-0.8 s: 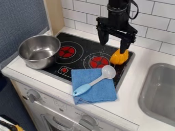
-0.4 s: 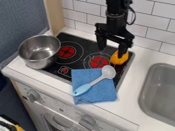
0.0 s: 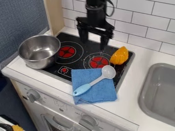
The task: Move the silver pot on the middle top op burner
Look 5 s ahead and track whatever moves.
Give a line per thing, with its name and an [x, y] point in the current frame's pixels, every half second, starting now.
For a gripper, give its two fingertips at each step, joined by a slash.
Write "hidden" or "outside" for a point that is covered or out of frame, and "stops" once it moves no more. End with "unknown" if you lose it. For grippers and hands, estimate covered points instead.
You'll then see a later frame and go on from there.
silver pot: [40, 51] [40, 51] [40, 51] [40, 51] [40, 52] [39, 52] [54, 32] [77, 34] [91, 37] [93, 38] [95, 40]
black robot gripper: [84, 43]/[102, 50] [60, 41]/[79, 45] [52, 47]/[70, 52] [48, 55]/[67, 60] [51, 57]/[61, 60] [53, 57]/[58, 59] [69, 35]/[73, 37] [90, 38]/[94, 40] [103, 39]/[108, 42] [102, 38]/[113, 43] [102, 38]/[117, 43]

